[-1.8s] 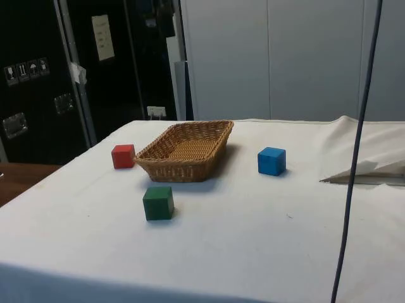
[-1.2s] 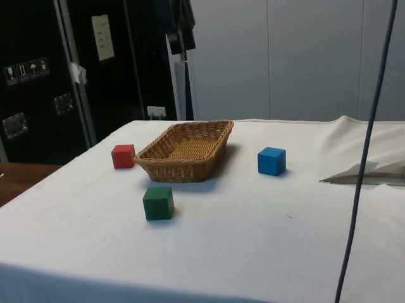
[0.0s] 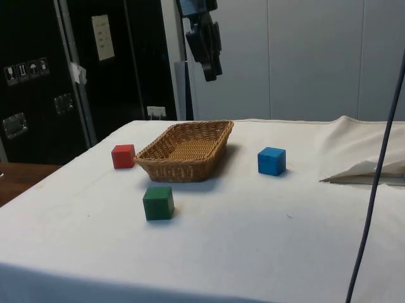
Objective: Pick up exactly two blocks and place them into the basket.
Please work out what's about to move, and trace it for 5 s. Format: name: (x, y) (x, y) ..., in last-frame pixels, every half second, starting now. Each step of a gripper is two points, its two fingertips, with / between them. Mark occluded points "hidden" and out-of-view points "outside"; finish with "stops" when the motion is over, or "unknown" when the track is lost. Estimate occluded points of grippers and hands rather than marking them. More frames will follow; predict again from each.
robot gripper: (211, 80)/(218, 74) (227, 85)/(233, 80) (245, 102)/(250, 96) (261, 119)/(265, 112) (268, 131)/(272, 125) (272, 140)/(277, 131) (271, 141)/(278, 129) (272, 150)/(280, 136) (268, 154)/(278, 140) (267, 157)/(279, 141) (261, 158)/(275, 143)

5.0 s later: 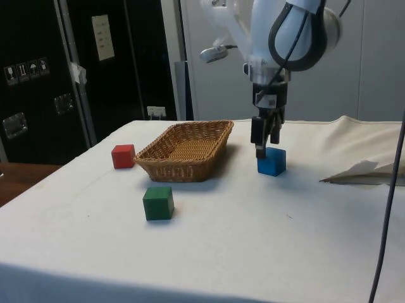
blue block: (271, 162) (271, 162) (271, 161) (269, 160) (262, 151) (250, 136) (236, 119) (223, 110) (207, 111) (200, 123) (199, 137)
robot gripper: (261, 158)/(275, 143) (263, 161)/(277, 146) (264, 163)/(277, 150) (264, 163)/(274, 153) (257, 155)/(266, 146) (245, 140)/(254, 131) (232, 121)/(241, 114) (220, 113)/(228, 106) (203, 114)/(211, 107) (196, 127)/(203, 118) (195, 141)/(203, 132)

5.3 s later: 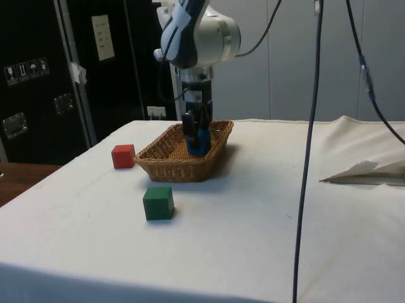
robot gripper: (195, 146)/(202, 137) (192, 146)/(205, 134) (173, 133)/(188, 122) (169, 126)/(183, 117) (163, 126)/(175, 116) (153, 130)/(165, 118) (141, 133)/(152, 120) (128, 134)/(139, 121) (124, 136)/(132, 123) (113, 141)/(121, 128) (110, 150)/(117, 136)

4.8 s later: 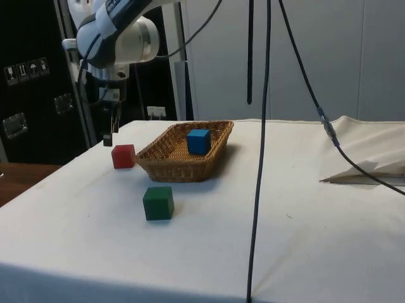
red block: (123, 157) (123, 157) (123, 157) (123, 157) (123, 157) (123, 156) (119, 148) (115, 140) (110, 128) (106, 115) (112, 108)
robot gripper: (108, 146)/(115, 132) (114, 155)/(120, 141) (116, 162)/(123, 147) (117, 165)/(124, 150) (119, 167)/(124, 154) (119, 165)/(123, 156) (115, 158)/(120, 148) (111, 150)/(117, 141) (105, 139)/(113, 130) (99, 125)/(109, 117) (105, 118)/(115, 111)

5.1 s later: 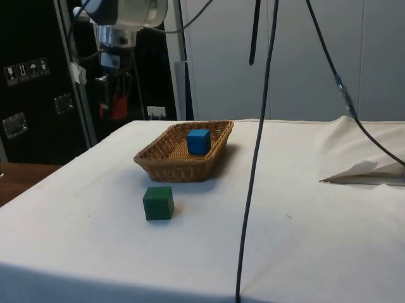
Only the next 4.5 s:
red block: (113, 107) (124, 109) (135, 110) (146, 112) (159, 123) (172, 141) (176, 151) (177, 155) stops
robot gripper: (106, 117)/(116, 110) (118, 119)/(127, 111) (130, 121)/(138, 112) (141, 122)/(149, 114) (153, 134)/(163, 124) (166, 151)/(176, 140) (169, 158)/(181, 145) (164, 156)/(180, 142) (156, 149)/(172, 137) (151, 142)/(165, 131)

